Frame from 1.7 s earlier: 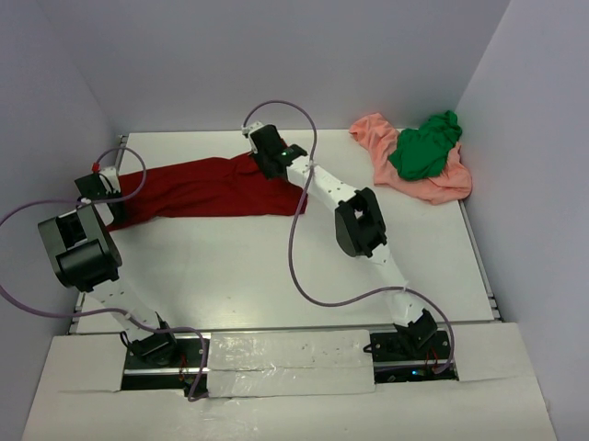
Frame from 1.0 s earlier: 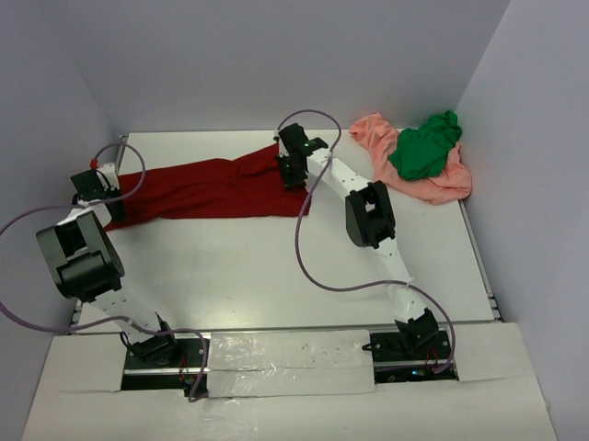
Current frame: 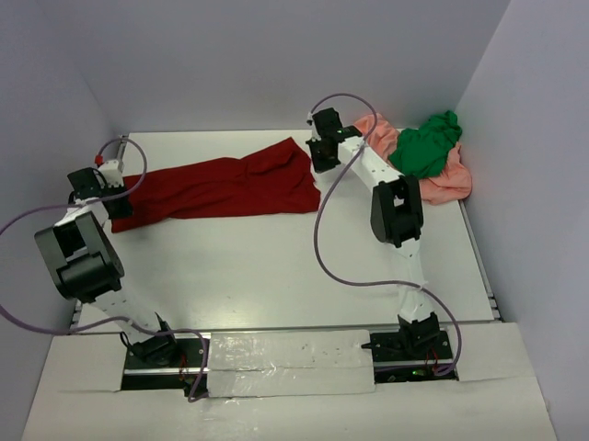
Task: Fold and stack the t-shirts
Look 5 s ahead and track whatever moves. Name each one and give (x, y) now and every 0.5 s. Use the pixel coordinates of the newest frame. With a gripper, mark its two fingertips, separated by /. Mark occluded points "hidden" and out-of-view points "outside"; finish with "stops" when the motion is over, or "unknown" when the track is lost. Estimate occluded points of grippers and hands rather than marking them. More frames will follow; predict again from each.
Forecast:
dark red t-shirt: (222, 186) (222, 185) (224, 186) (238, 200) (251, 214) stops
robot's left gripper: (133, 211)/(133, 211) (135, 202)/(135, 202) (144, 215)/(144, 215) (183, 237)/(183, 237) (238, 267)/(238, 267) (303, 267)/(303, 267) (286, 195)/(286, 195) (287, 173)/(287, 173) (289, 158)/(289, 158) (282, 144)/(282, 144) (283, 152)/(283, 152)
robot's right gripper: (318, 172)/(318, 172) (309, 174)/(309, 174) (310, 164)/(310, 164) (318, 150)/(318, 150) (333, 143)/(333, 143) (335, 142)/(335, 142) (332, 158)/(332, 158) (335, 158)/(335, 158) (342, 153)/(342, 153) (347, 155)/(347, 155) (347, 162)/(347, 162)

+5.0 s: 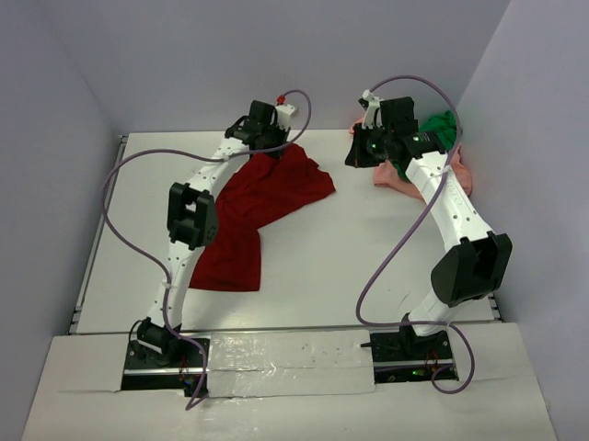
dark red t-shirt: (253, 216) (251, 212) (248, 208) (248, 208) (248, 208) (248, 208) (248, 208) (247, 208) (253, 211) (273, 226) (282, 237)
robot's left gripper: (283, 152)/(283, 152) (284, 177)/(284, 177) (278, 158)/(278, 158) (236, 125)/(236, 125) (230, 134)/(230, 134) (132, 151)/(151, 148) (107, 186)/(127, 180) (112, 187)/(131, 180) (111, 184)/(130, 178) (115, 178)/(134, 172) (138, 174)/(158, 171)
robot's right gripper: (347, 162)/(347, 162) (347, 161)/(347, 161) (348, 160)/(348, 160) (351, 159)/(351, 159) (341, 181)/(342, 181) (276, 222)/(277, 221) (238, 236)/(238, 236) (228, 258)/(228, 258) (229, 266)/(229, 266) (280, 288)/(280, 288) (290, 303)/(291, 299)

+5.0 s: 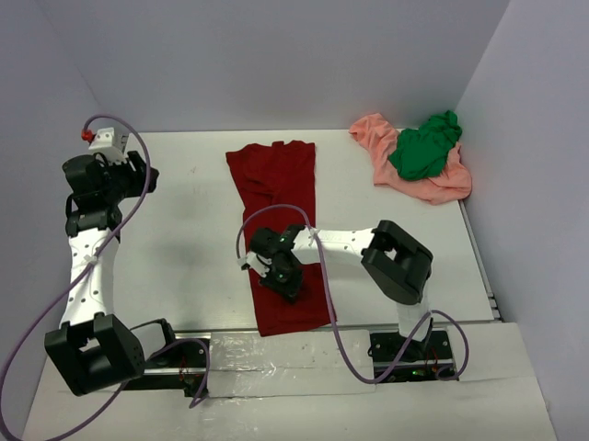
robot's left gripper: (138, 174)/(158, 171) (192, 164)/(207, 166) (240, 149)/(252, 150) (230, 169)/(242, 168) (245, 160)/(245, 160) (287, 145)/(287, 145) (280, 157)/(280, 157) (274, 154)/(274, 154) (255, 141)/(255, 141) (252, 143)/(252, 143) (161, 129)/(186, 127)
robot's right gripper: (290, 303)/(291, 299) (261, 227)/(266, 221) (301, 179)/(316, 171) (311, 180)/(327, 171) (311, 191)/(312, 191) (311, 195)/(311, 195) (314, 192)/(314, 192) (325, 176)/(325, 176) (331, 167)/(331, 167) (319, 176)/(333, 169) (291, 209)/(303, 201)

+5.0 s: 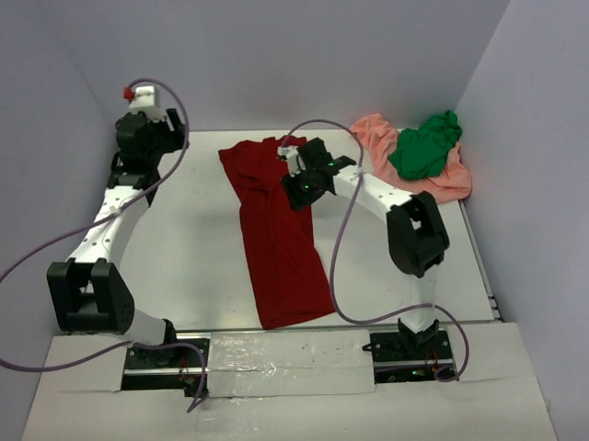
dark red t-shirt: (280, 232) (280, 232) (280, 232) (280, 232) (280, 232) (280, 232) (280, 232) (280, 232) (280, 235) (282, 242) (283, 244)
robot's left gripper: (161, 130)/(186, 127) (177, 187)/(197, 185) (217, 151)/(228, 151) (230, 147)/(230, 147) (229, 155)/(229, 155) (232, 161)/(232, 161) (234, 160)/(234, 160) (234, 160)/(234, 160) (232, 159)/(232, 159) (225, 152)/(225, 152) (220, 140)/(220, 140)
robot's right gripper: (291, 209)/(303, 201) (260, 229)/(267, 221) (262, 231)/(262, 231) (265, 234)/(265, 234) (267, 229)/(267, 229) (261, 239)/(261, 239) (260, 229)/(260, 229) (253, 246)/(253, 246) (254, 251)/(254, 251) (262, 262)/(262, 262) (253, 271)/(261, 260)

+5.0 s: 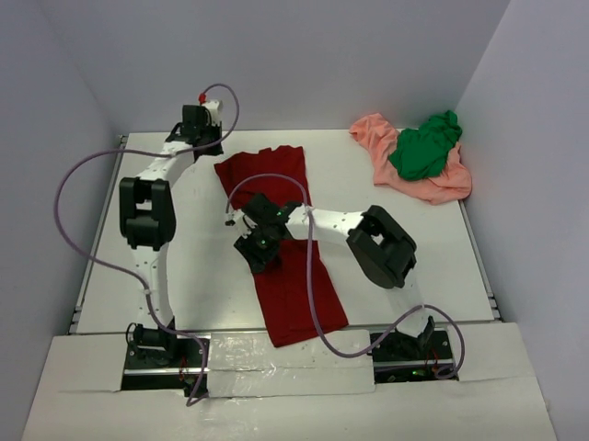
dark red t-shirt: (283, 244) (283, 244) (283, 244) (283, 244) (283, 242) (283, 229) (281, 225) stops
robot's left gripper: (221, 147)/(221, 147) (247, 121)/(247, 121) (266, 170)/(266, 170) (280, 173)/(280, 173) (275, 174)/(275, 174) (275, 160)/(275, 160) (262, 153)/(275, 155) (203, 161)/(222, 166) (201, 220)/(219, 227) (184, 206)/(203, 210) (174, 206)/(194, 208)
robot's right gripper: (253, 272)/(261, 262) (267, 198)/(278, 190) (322, 168)/(335, 163) (328, 167)/(341, 163) (333, 162)/(347, 157) (337, 158)/(351, 153) (333, 168)/(348, 162) (355, 245)/(367, 235) (342, 276)/(348, 260) (313, 283)/(312, 265) (307, 315)/(302, 296)

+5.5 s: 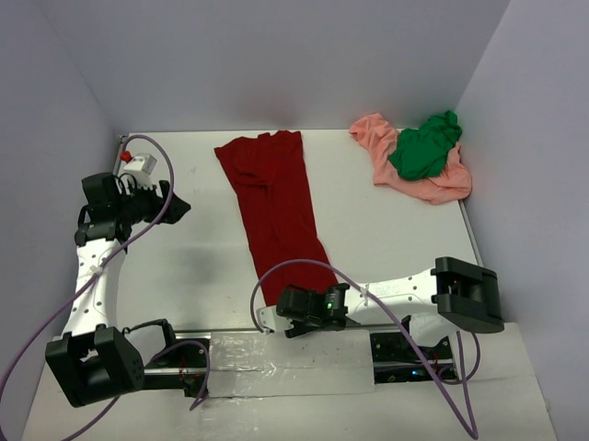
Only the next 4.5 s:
dark red t-shirt: (280, 224) (280, 224) (279, 223) (278, 219) (277, 215) (272, 204) (271, 195) (270, 191) (266, 186) (261, 181)
robot's right gripper: (307, 319)/(303, 301) (299, 315)/(295, 298) (293, 314)/(289, 299) (292, 307)/(291, 306) (284, 292)/(284, 291) (270, 254)/(270, 254) (263, 221)/(263, 220) (266, 212)/(266, 211) (259, 207)/(259, 207) (252, 200)/(252, 199)

